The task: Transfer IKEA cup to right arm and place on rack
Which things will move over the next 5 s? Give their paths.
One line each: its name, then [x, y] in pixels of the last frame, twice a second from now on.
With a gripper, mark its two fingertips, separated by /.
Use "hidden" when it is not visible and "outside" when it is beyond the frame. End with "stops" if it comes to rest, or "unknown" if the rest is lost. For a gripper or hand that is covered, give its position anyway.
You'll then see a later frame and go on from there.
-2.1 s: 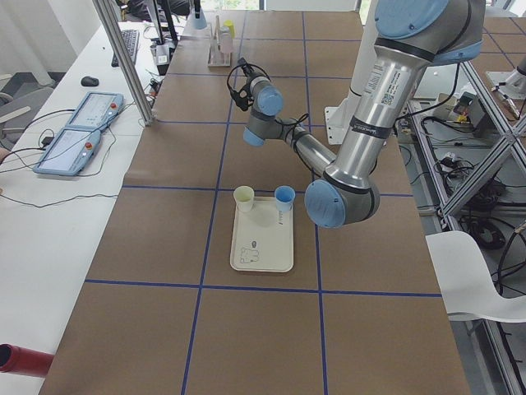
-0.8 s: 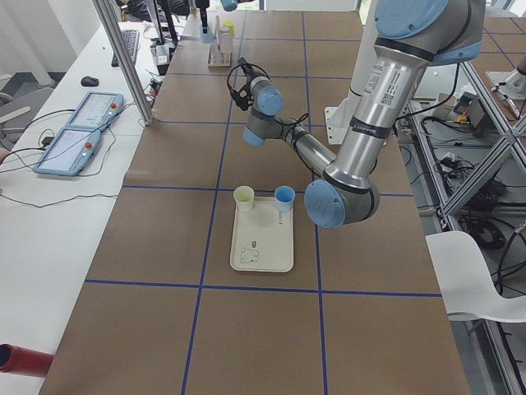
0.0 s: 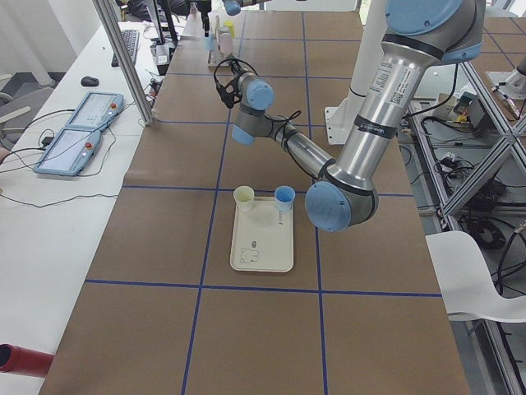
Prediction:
blue cup: [284, 198] hidden hidden hidden [284, 198] [284, 199] [284, 199] [276, 182] hidden hidden [242, 50]
robot's left gripper: [241, 84]/[230, 63] [225, 124]/[218, 99] [237, 177]/[234, 153] [269, 207]/[267, 183] [285, 210]/[282, 188] [286, 216]/[282, 195] [285, 208]/[284, 202] [283, 192]/[282, 191] [260, 147]/[260, 147] [250, 97]/[249, 97] [249, 69]/[249, 68]
robot's right gripper: [209, 39]/[207, 31] [205, 35]/[204, 28] [207, 39]/[208, 33] [213, 43]/[213, 37] [214, 44]/[215, 39] [215, 45]/[215, 39] [215, 45]/[216, 39] [215, 45]/[215, 39] [215, 44]/[216, 38] [215, 44]/[220, 44] [223, 24]/[229, 37]

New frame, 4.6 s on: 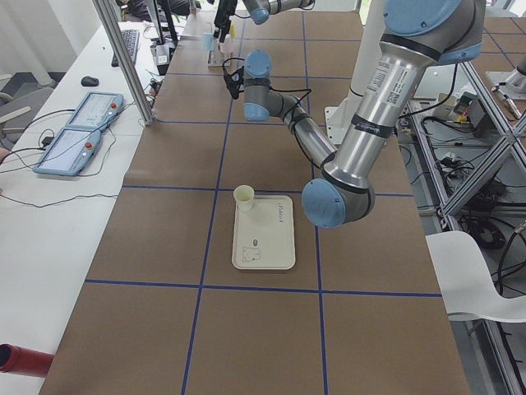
blue cup: hidden [242, 50] [245, 42] [248, 33] [253, 29] [256, 27] [257, 27] [257, 27] [246, 31] [235, 35] [223, 35]
robot's left gripper: [251, 89]/[250, 88] [248, 62]/[248, 62] [250, 51]/[249, 50] [255, 42]/[254, 42] [263, 38]/[262, 38] [264, 37]/[263, 37] [265, 37]/[265, 36] [265, 37]/[264, 36] [265, 46]/[254, 36] [256, 69]/[241, 54] [250, 81]/[236, 65]
robot's right gripper: [216, 40]/[221, 44] [226, 18]/[231, 34] [239, 9]/[242, 31] [246, 8]/[249, 32] [251, 8]/[252, 32] [252, 10]/[254, 34] [252, 12]/[254, 34] [251, 15]/[253, 33] [251, 15]/[252, 32] [242, 24]/[243, 38] [220, 27]/[221, 34]

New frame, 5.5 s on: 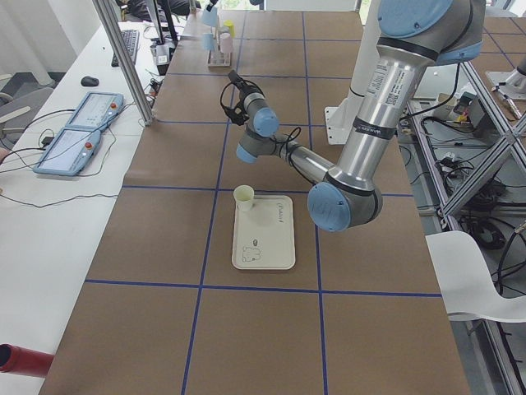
blue cup: [210, 16] [211, 6] [208, 9] [204, 14] [205, 17] [206, 21] [207, 22] [207, 24] [208, 26] [208, 30] [209, 33]
robot's left gripper: [248, 88]/[233, 73] [242, 104]/[231, 86] [236, 121]/[227, 100] [236, 123]/[227, 102] [236, 123]/[227, 102] [236, 125]/[228, 104] [237, 125]/[228, 104] [237, 124]/[228, 104] [238, 121]/[229, 101] stops
robot's right gripper: [209, 13]/[210, 13] [212, 3]/outside [205, 9]/[205, 4] [203, 14]/[204, 9] [206, 20]/[206, 15] [206, 22]/[206, 17] [206, 24]/[207, 19] [207, 26]/[207, 20] [207, 28]/[208, 22] stops

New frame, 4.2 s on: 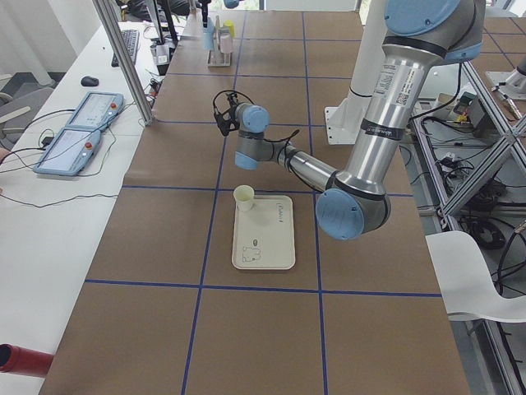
cream cup: [244, 198] [244, 198] [244, 198] [244, 198] [244, 198] [244, 198] [244, 198] [244, 198] [241, 172] [238, 144] [236, 128]
robot's left gripper: [238, 121]/[229, 100] [238, 119]/[230, 98] [235, 121]/[227, 100] [217, 144]/[212, 120] [213, 176]/[210, 153] [222, 202]/[221, 181] [237, 214]/[236, 193] [244, 211]/[244, 197] [246, 191]/[246, 191] [242, 165]/[242, 164] [244, 112]/[244, 111]
robot's right gripper: [208, 29]/[208, 24] [207, 32]/[207, 25] [204, 30]/[204, 22] [197, 25]/[200, 19] [202, 27]/[206, 22] [206, 29]/[209, 25] [206, 31]/[209, 26] [206, 31]/[209, 26] [206, 31]/[209, 26] [206, 31]/[209, 27] [215, 37]/[221, 36]

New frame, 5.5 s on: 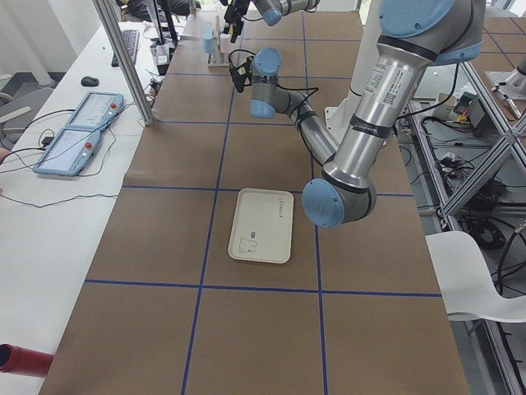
cream cup: hidden [251, 54] [256, 46] [263, 37] [268, 31] [271, 30] [272, 30] [272, 30] [271, 30] [270, 30] [244, 30]
robot's left gripper: [253, 80]/[252, 79] [254, 66]/[254, 65] [261, 53]/[260, 53] [268, 42]/[267, 42] [277, 40]/[276, 39] [279, 38]/[279, 37] [280, 37]/[279, 37] [280, 38]/[279, 37] [280, 38]/[280, 37] [284, 42]/[274, 33] [269, 72]/[255, 55]
robot's right gripper: [224, 35]/[231, 44] [242, 21]/[247, 39] [263, 17]/[265, 38] [265, 13]/[267, 37] [266, 14]/[269, 38] [268, 14]/[270, 39] [269, 14]/[272, 39] [268, 14]/[271, 39] [268, 18]/[270, 37] [266, 18]/[268, 36] [243, 20]/[244, 35]

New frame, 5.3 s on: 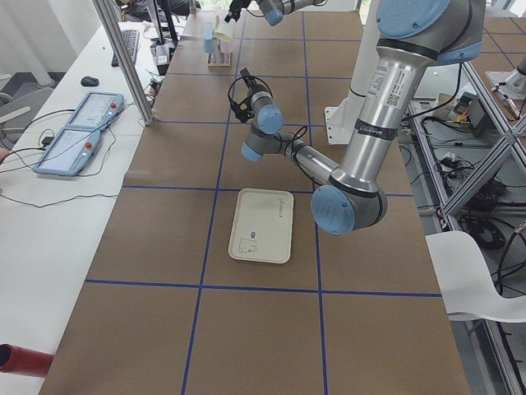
cream cup: [225, 30] [209, 13] [197, 2] [194, 4] [201, 11] [206, 17] [209, 21] [210, 24] stops
robot's left gripper: [257, 91]/[245, 72] [248, 102]/[238, 83] [246, 107]/[236, 88] [246, 110]/[235, 91] [246, 110]/[235, 92] [246, 110]/[236, 91] [246, 110]/[236, 91] [246, 110]/[236, 91] [245, 110]/[234, 91] [228, 128]/[222, 106] [199, 165]/[199, 142]
robot's right gripper: [226, 23]/[227, 31] [209, 3]/[211, 2] outside [194, 4]/outside [201, 12]/[203, 8] [206, 17]/[207, 13] [210, 23]/[211, 19] [212, 27]/[212, 21] [209, 26]/[210, 18] [208, 19]/[209, 13] [216, 15]/[217, 8]

